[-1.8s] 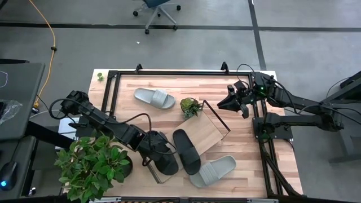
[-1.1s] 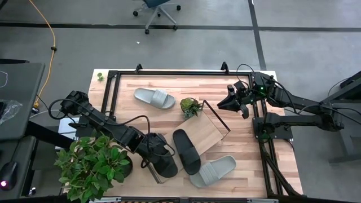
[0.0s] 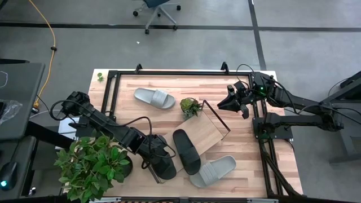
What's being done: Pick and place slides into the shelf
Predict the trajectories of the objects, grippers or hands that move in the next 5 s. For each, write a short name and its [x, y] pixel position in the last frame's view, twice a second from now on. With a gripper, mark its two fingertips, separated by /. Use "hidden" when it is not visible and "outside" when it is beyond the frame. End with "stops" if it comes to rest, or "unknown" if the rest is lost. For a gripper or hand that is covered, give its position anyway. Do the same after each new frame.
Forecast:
robot's left gripper: [164, 161]/[164, 161] [163, 161]/[164, 162] [163, 160]/[165, 162] [167, 154]/[168, 157] [183, 150]/[183, 154] [181, 149]/[180, 153] [177, 148]/[176, 152] [168, 140]/[166, 144] [158, 131]/[157, 135] [154, 128]/[153, 132] [150, 128]/[149, 132]
robot's right gripper: [218, 108]/[217, 106] [218, 108]/[217, 106] [218, 108]/[217, 106] [218, 108]/[217, 106] [217, 117]/[216, 116] [216, 126]/[215, 124] [212, 138]/[212, 137] [206, 140]/[206, 139] [200, 149]/[200, 148] [195, 148]/[195, 147] [198, 144]/[198, 143]

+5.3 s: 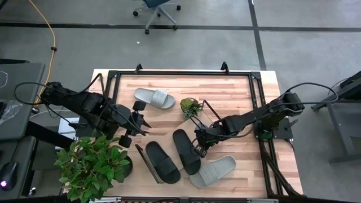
black slide sandal: [187, 152] [187, 152] [187, 152] [187, 152] [185, 153] [183, 154] [179, 156] stops
robot's left gripper: [150, 128]/[149, 132] [150, 128]/[149, 132] [151, 128]/[149, 132] [151, 128]/[149, 132] [150, 128]/[149, 132] [150, 128]/[148, 131] [149, 128]/[148, 132] [149, 129]/[148, 132] [149, 128]/[148, 132] [150, 129]/[148, 133] [160, 123]/[158, 126]
robot's right gripper: [198, 145]/[199, 145] [197, 147]/[197, 146] [193, 145]/[193, 144] [191, 142]/[191, 142] [195, 147]/[196, 146] [191, 149]/[191, 148] [186, 150]/[187, 149] [184, 146]/[185, 145] [180, 137]/[180, 137] [172, 130]/[173, 129] [194, 116]/[195, 115]

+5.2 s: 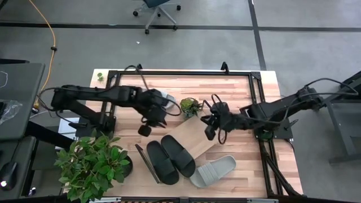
robot's left gripper: [166, 126]/[165, 128] [173, 134]/[173, 134] [176, 136]/[176, 136] [175, 137]/[175, 137] [170, 136]/[170, 137] [180, 127]/[180, 127] [188, 109]/[188, 110] [164, 99]/[163, 99] [140, 91]/[140, 91] [128, 98]/[128, 98] [129, 103]/[129, 103]
robot's right gripper: [200, 119]/[201, 118] [216, 123]/[216, 123] [217, 125]/[218, 124] [217, 125]/[218, 124] [217, 123]/[218, 123] [221, 127]/[222, 126] [227, 147]/[227, 147] [222, 167]/[223, 166] [218, 169]/[221, 168] [211, 173]/[215, 172] [206, 173]/[209, 172]

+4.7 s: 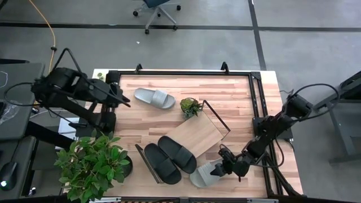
light gray slide sandal: [213, 171] [213, 172] [214, 173] [215, 174] [217, 176] [212, 164] [206, 150] [201, 136] [195, 130] stops
robot's right gripper: [210, 175]/[213, 174] [207, 173]/[209, 172] [209, 172]/[209, 172] [215, 172]/[215, 172] [215, 174]/[215, 174] [219, 171]/[219, 171] [207, 149]/[207, 149] [203, 134]/[203, 134] [198, 126]/[198, 126] [195, 126]/[195, 126] [195, 123]/[195, 123]

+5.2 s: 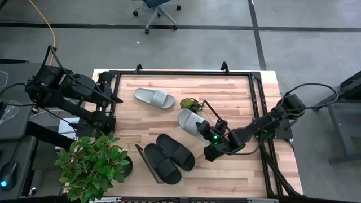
light gray slide sandal: [196, 127] [190, 132] [187, 135] [187, 136] [189, 137] stops
robot's right gripper: [196, 123]/[196, 123] [189, 128]/[189, 128] [185, 130]/[185, 130] [184, 132]/[185, 132] [184, 132]/[186, 134] [184, 135]/[186, 137] [185, 139]/[188, 141] [193, 142]/[195, 144] [206, 144]/[206, 144] [213, 145]/[213, 145] [214, 144]/[214, 144]

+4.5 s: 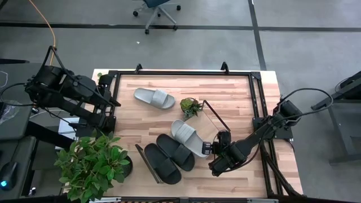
robot's left gripper: [120, 106]/[120, 106] [120, 106]/[120, 106] [120, 106]/[120, 106] [120, 106]/[120, 106] [120, 105]/[120, 105] [120, 105]/[120, 105] [120, 105]/[120, 105] [120, 105]/[120, 105] [120, 105]/[120, 105] [129, 107]/[129, 107] [146, 101]/[146, 101]
robot's right gripper: [213, 145]/[213, 145] [214, 144]/[214, 144] [210, 147]/[210, 147] [212, 146]/[212, 146] [208, 149]/[208, 149] [208, 139]/[208, 139] [201, 127]/[201, 127] [202, 134]/[202, 134] [199, 133]/[199, 133] [208, 112]/[208, 112] [218, 90]/[218, 90]

